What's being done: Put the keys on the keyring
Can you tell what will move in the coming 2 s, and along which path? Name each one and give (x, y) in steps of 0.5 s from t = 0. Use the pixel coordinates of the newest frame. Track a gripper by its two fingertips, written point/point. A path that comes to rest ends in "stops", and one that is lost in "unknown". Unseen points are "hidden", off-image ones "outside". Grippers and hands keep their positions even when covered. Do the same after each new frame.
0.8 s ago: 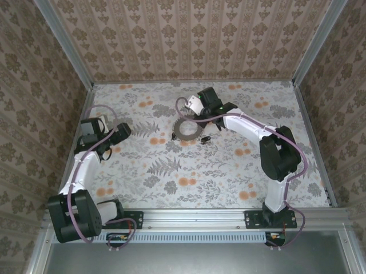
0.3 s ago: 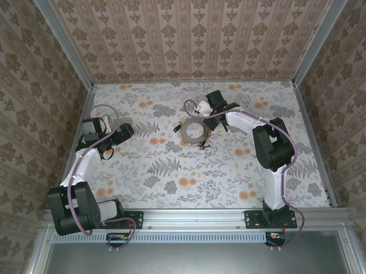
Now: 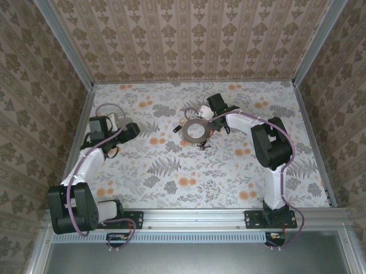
robot's left gripper: (121, 136)/(136, 129) (123, 132)/(141, 129) (117, 120)/(140, 123) (122, 132)/(142, 136) (114, 127)/(134, 129)
robot's right gripper: (214, 122)/(215, 120) (230, 119)/(234, 114) (237, 111)/(260, 99) (245, 133)/(266, 130) (247, 128)/(267, 129)

